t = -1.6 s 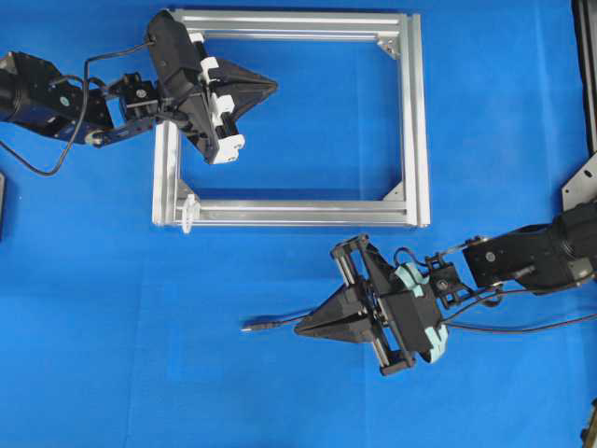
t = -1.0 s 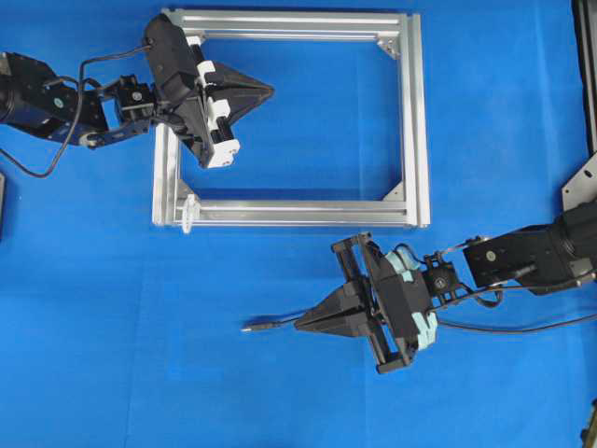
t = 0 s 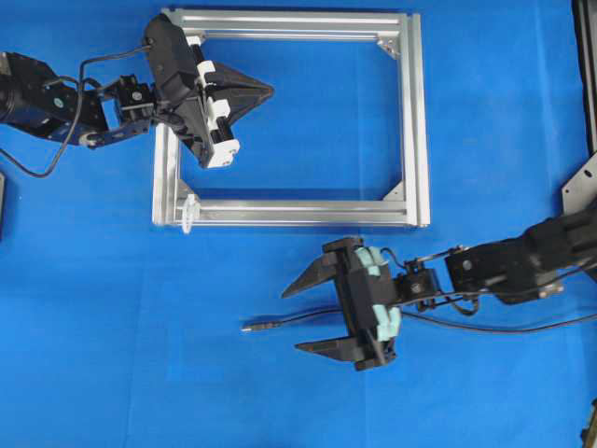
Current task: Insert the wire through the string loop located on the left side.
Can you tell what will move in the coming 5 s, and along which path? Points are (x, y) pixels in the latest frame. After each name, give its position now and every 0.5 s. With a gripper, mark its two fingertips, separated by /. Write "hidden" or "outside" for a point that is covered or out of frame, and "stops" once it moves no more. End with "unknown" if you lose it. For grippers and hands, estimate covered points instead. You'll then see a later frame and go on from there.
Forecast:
black wire with plug: (420, 319) (420, 319) (420, 319) (417, 316) (418, 315) (418, 315) (418, 315) (416, 301) (410, 288) (400, 279) (391, 270)
robot's right gripper: (298, 356)/(286, 296) (294, 349)/(286, 301) (290, 326)/(290, 325) (290, 326)/(289, 324) (293, 324)/(293, 322) (294, 324)/(293, 322) (294, 324)/(293, 322) (292, 317)/(292, 316) (289, 232)/(289, 231) (279, 226)/(279, 225) (240, 228)/(240, 227)

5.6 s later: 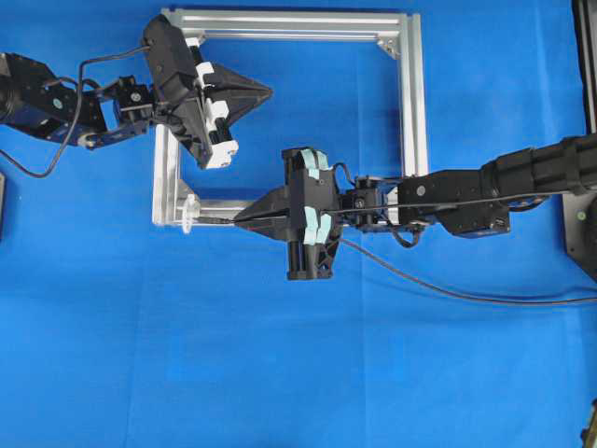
black wire with plug: (389, 268) (389, 268) (389, 268) (389, 268) (384, 267) (372, 265) stops
robot's left gripper: (268, 93)/(269, 96) (268, 92)/(269, 96) (268, 93)/(269, 96) (268, 93)/(269, 96) (268, 93)/(269, 96) (268, 93)/(269, 96) (256, 94)/(257, 98) (166, 111)/(167, 115) (154, 145)/(155, 149) (150, 227)/(149, 232) (152, 214)/(149, 235)
robot's right gripper: (238, 223)/(238, 222) (238, 223)/(238, 222) (237, 223)/(238, 221) (238, 223)/(238, 222) (232, 223)/(232, 222) (195, 217)/(195, 216) stops

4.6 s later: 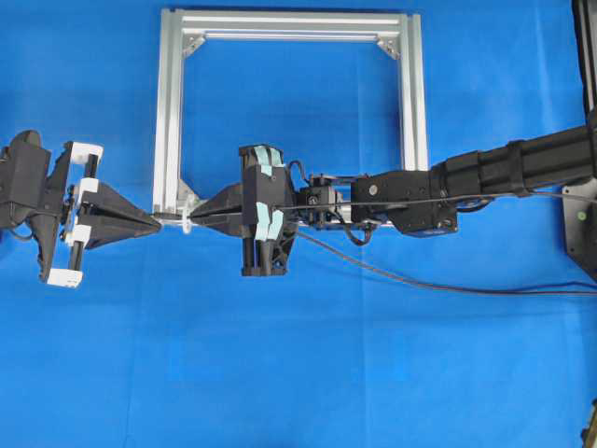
black wire with plug: (368, 267) (368, 267) (368, 267) (368, 267) (368, 267) (368, 267) (368, 266) (368, 264) (341, 265) (316, 265) (306, 264)
robot's left gripper: (150, 227)/(150, 232) (154, 204)/(148, 246) (157, 184)/(152, 245) (172, 188)/(169, 246) (171, 189)/(168, 246) (170, 214)/(169, 222) (170, 213)/(169, 222) (169, 214)/(169, 222) (121, 205)/(120, 214) (62, 192)/(60, 203) (55, 181)/(53, 191)
robot's right gripper: (192, 217)/(193, 215) (193, 216)/(193, 215) (192, 216)/(193, 215) (193, 217)/(193, 216) (193, 217)/(193, 216) (193, 217)/(193, 215) (193, 225)/(195, 207) (193, 245)/(201, 185) stops

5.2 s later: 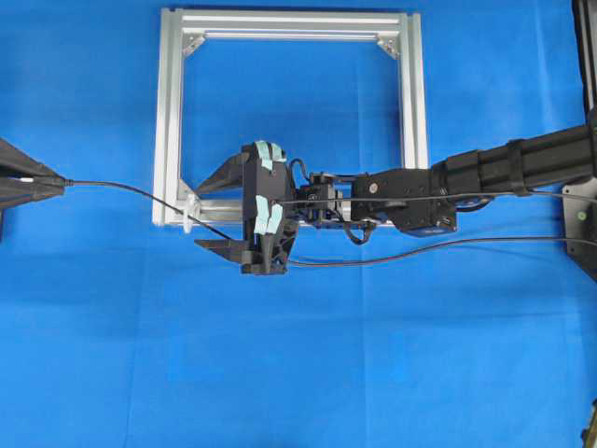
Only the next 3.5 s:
black wire with plug: (306, 264) (307, 258) (308, 251) stops
robot's left gripper: (55, 182)/(54, 192) (59, 162)/(47, 226) stops
robot's right gripper: (193, 245)/(201, 185) (192, 245)/(200, 185) (186, 239)/(194, 176) (186, 224)/(194, 156) stops

